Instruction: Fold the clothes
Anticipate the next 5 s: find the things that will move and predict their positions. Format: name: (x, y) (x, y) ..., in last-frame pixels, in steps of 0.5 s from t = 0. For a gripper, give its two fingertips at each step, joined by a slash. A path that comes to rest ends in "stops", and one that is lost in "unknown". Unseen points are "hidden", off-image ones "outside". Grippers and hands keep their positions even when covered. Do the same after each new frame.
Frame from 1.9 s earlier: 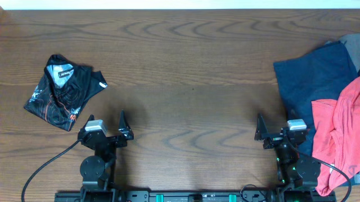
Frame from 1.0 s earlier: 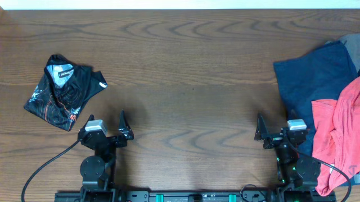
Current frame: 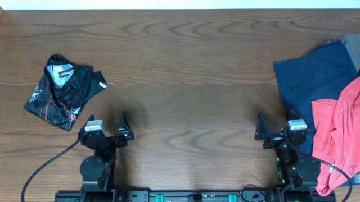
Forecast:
red printed T-shirt: (341, 135) (341, 135) (341, 135) (341, 134) (341, 130) (326, 102) (291, 89) (265, 90) (250, 90) (250, 90) (236, 88)
robot's left gripper: (95, 116)/(123, 112) (95, 124)/(123, 118) (93, 120)/(123, 112) (95, 120)/(124, 113) (95, 119)/(124, 112) (95, 119)/(124, 112) (94, 119)/(124, 112) (94, 117)/(124, 110) (96, 112)/(123, 100) (140, 105)/(162, 95) (180, 99)/(181, 99)
robot's right gripper: (259, 114)/(289, 110) (267, 110)/(298, 110) (282, 97)/(314, 104) (315, 121)/(335, 134) (319, 131)/(319, 131) (315, 73)/(315, 73) (264, 61)/(264, 61) (200, 66)/(200, 66) (194, 82)/(219, 75) (238, 90)/(265, 91) (242, 92)/(272, 95)

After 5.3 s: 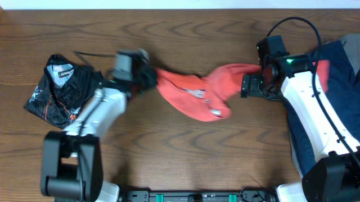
red printed T-shirt: (226, 88) (172, 76) (172, 76) (168, 81) (162, 99) (157, 114) (157, 114) (159, 104) (152, 98) (142, 99) (140, 100)
robot's left gripper: (155, 75)/(155, 75) (124, 61)/(145, 51) (148, 71)/(169, 66) (154, 73)/(155, 73) (130, 132)/(148, 129) (131, 117)/(150, 115) (142, 125)/(143, 125) (141, 95)/(142, 95) (118, 60)/(119, 61) (106, 56)/(107, 56) (102, 58)/(103, 58)
robot's right gripper: (245, 92)/(275, 96) (247, 92)/(276, 96) (245, 92)/(275, 97) (242, 90)/(270, 93) (237, 101)/(265, 103) (230, 105)/(256, 106) (230, 105)/(256, 106) (225, 107)/(250, 106) (208, 117)/(230, 107) (212, 108)/(217, 106) (205, 116)/(216, 112)

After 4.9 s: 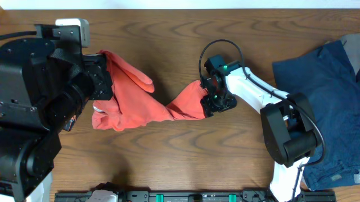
red printed T-shirt: (141, 100) (140, 100) (144, 96) (149, 90) (148, 91) (156, 90) (176, 87) (187, 87) (184, 91) (181, 94) (177, 91)
robot's left gripper: (103, 58)/(104, 58) (102, 59)/(103, 59) (102, 64)/(103, 64) (106, 62)/(107, 62) (106, 64)/(107, 64) (106, 65)/(107, 65) (106, 66)/(107, 66) (109, 66)/(110, 66) (113, 63)/(114, 63) stops
robot's right gripper: (205, 116)/(220, 110) (204, 117)/(204, 117) (233, 41)/(243, 44) (226, 83)/(241, 84) (215, 77)/(233, 76) (223, 79)/(224, 79) (244, 66)/(244, 66) (227, 41)/(250, 42) (235, 100)/(260, 105) (232, 125)/(238, 126) (226, 95)/(226, 95)

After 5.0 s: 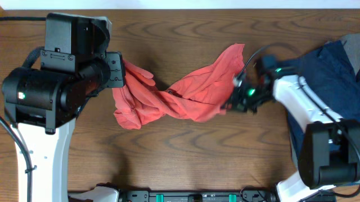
red printed T-shirt: (177, 91) (178, 91) (179, 91) (179, 91) (179, 91) (181, 90) (183, 90) (185, 94) (186, 97) stops
robot's left gripper: (113, 65)/(114, 65) (113, 68)/(114, 68) (113, 68)/(114, 68) (113, 68)/(114, 68) (113, 68)/(114, 68) (113, 65)/(114, 65) (100, 56)/(101, 55) (89, 69)/(90, 69) (112, 62)/(113, 62) (124, 50)/(125, 50) (124, 52)/(124, 52)
robot's right gripper: (223, 102)/(223, 102) (246, 90)/(255, 97) (234, 85)/(243, 87) (231, 84)/(242, 86) (234, 84)/(237, 85) (238, 89)/(238, 89) (288, 62)/(288, 62) (289, 80)/(289, 80) (262, 100)/(262, 100) (251, 86)/(261, 89) (243, 99)/(253, 101)

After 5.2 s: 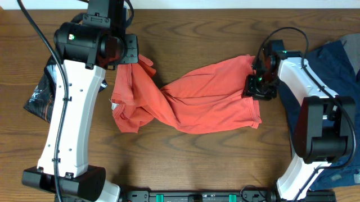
red printed T-shirt: (188, 98) (188, 98) (177, 80) (177, 85) (193, 98) (186, 50) (180, 27) (187, 65) (189, 81) (188, 82) (186, 84)
robot's left gripper: (124, 52)/(124, 52) (124, 52)/(124, 52) (97, 51)/(98, 51) (41, 71)/(42, 70) (60, 52)/(61, 52) outside outside (99, 84)/(100, 83) (110, 142)/(110, 141) (99, 114)/(100, 113) (101, 108)/(102, 108)
robot's right gripper: (243, 96)/(252, 98) (249, 99)/(249, 99) (281, 64)/(281, 64) (333, 60)/(333, 60) (327, 50)/(327, 50) outside outside (293, 85)/(293, 85) (279, 128)/(279, 128) (285, 102)/(285, 102) (275, 92)/(275, 92)

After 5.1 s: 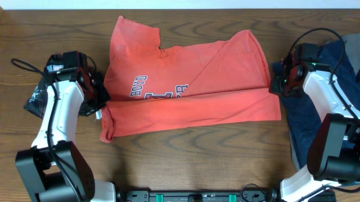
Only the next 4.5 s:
red printed T-shirt: (186, 84) (186, 84) (186, 84) (186, 84) (182, 85) (184, 85) (186, 87) (190, 89) (194, 89) (196, 90)
robot's left gripper: (101, 106)/(102, 105) (95, 121)/(110, 112) (100, 138)/(113, 130) (104, 137)/(105, 137) (78, 138)/(80, 137) (78, 138)/(87, 135) (93, 143)/(106, 137) (96, 144)/(109, 137) (102, 145)/(115, 138) (108, 136)/(120, 130)
robot's right gripper: (275, 88)/(275, 88) (269, 92)/(279, 95) (263, 102)/(269, 103) (268, 105)/(269, 105) (269, 105)/(270, 105) (270, 106)/(270, 106) (273, 108)/(274, 108) (280, 113)/(280, 113) (287, 114)/(287, 114) (287, 114)/(287, 114)

